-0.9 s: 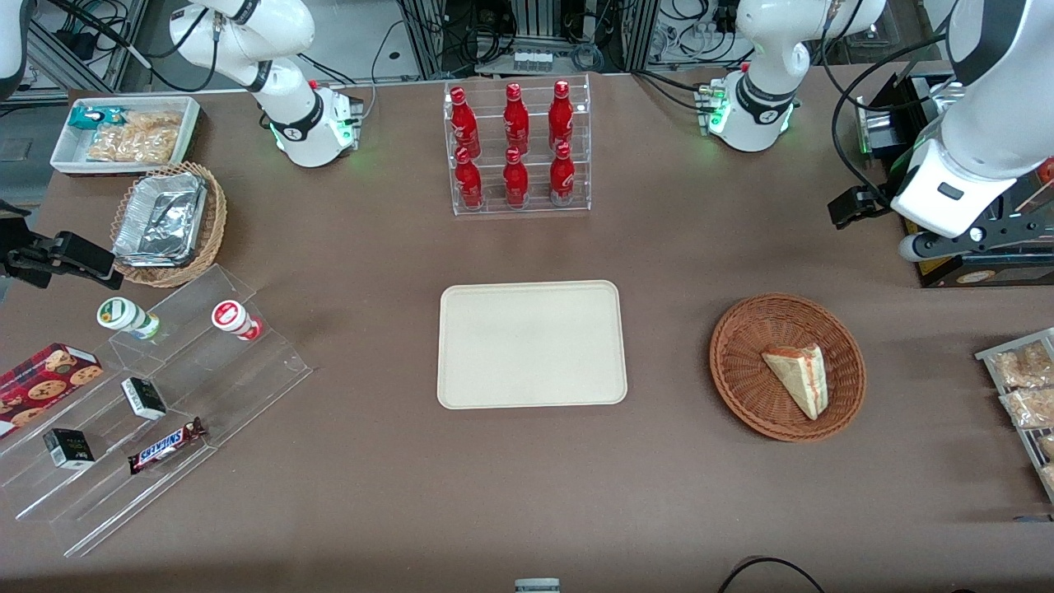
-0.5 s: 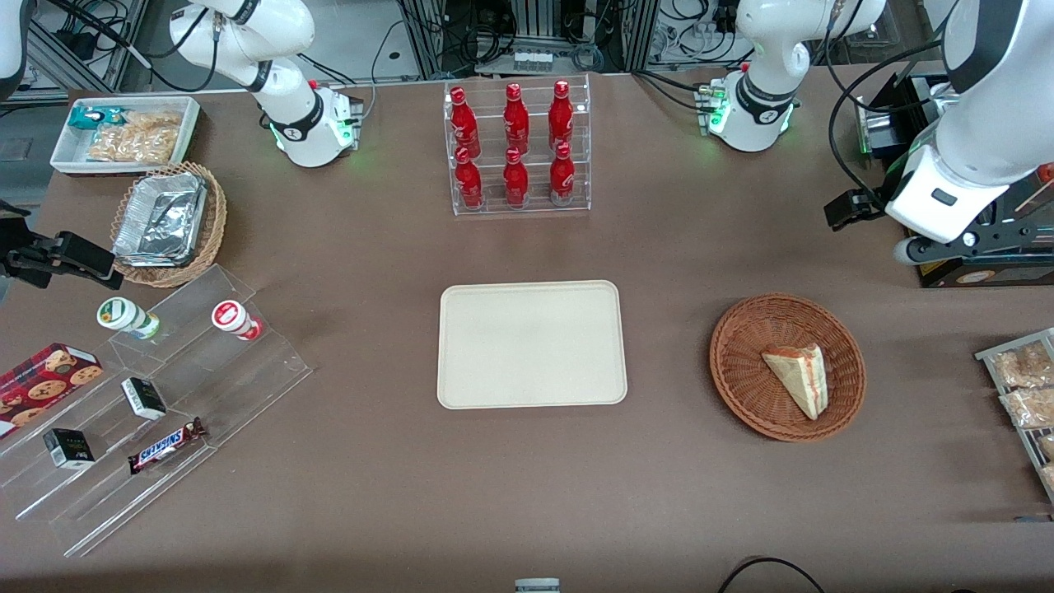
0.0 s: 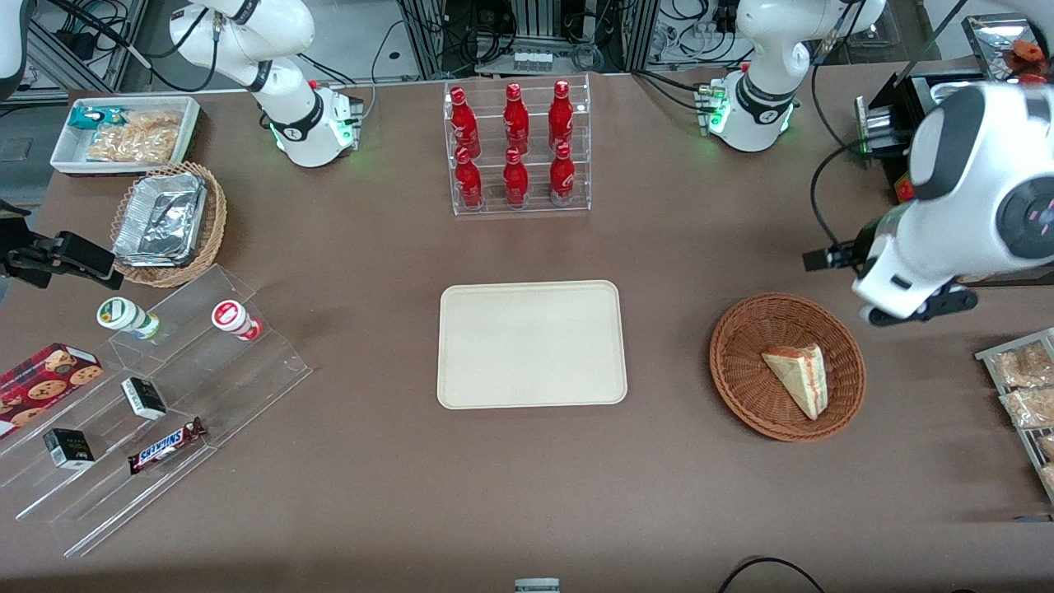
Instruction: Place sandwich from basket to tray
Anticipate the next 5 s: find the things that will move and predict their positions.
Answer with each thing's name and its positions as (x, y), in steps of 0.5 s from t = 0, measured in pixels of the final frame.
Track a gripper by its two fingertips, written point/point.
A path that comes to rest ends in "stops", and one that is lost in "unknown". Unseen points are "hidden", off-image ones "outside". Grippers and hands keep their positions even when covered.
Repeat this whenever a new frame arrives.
triangular sandwich: (799, 377) (799, 377) (799, 377) (799, 377) (771, 377) (728, 377) hidden (537, 351) hidden (532, 349) (532, 349)
gripper: (815, 261)/(874, 247) (791, 339)/(836, 315) (789, 368)/(827, 341) (784, 377)/(812, 352) (789, 374)/(801, 364) (677, 357)/(685, 354) (572, 333)/(579, 331) (533, 335)/(544, 333) (522, 347)/(560, 338) (571, 365)/(618, 351) (686, 349)/(737, 329)

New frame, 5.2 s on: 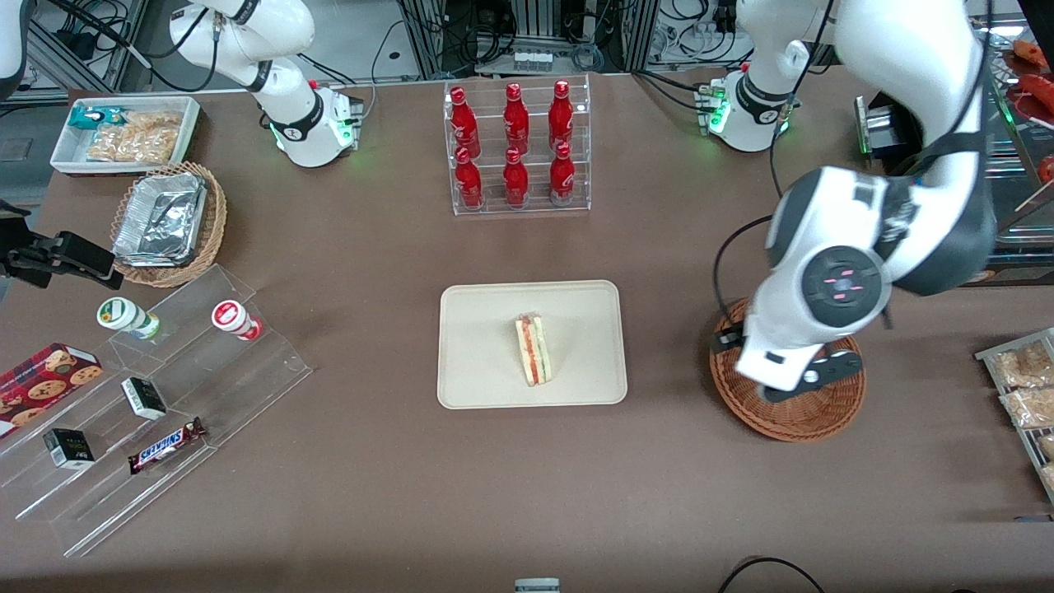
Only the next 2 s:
gripper: (729, 342)/(783, 320) (822, 293)/(883, 277) (862, 231)/(928, 219) stops

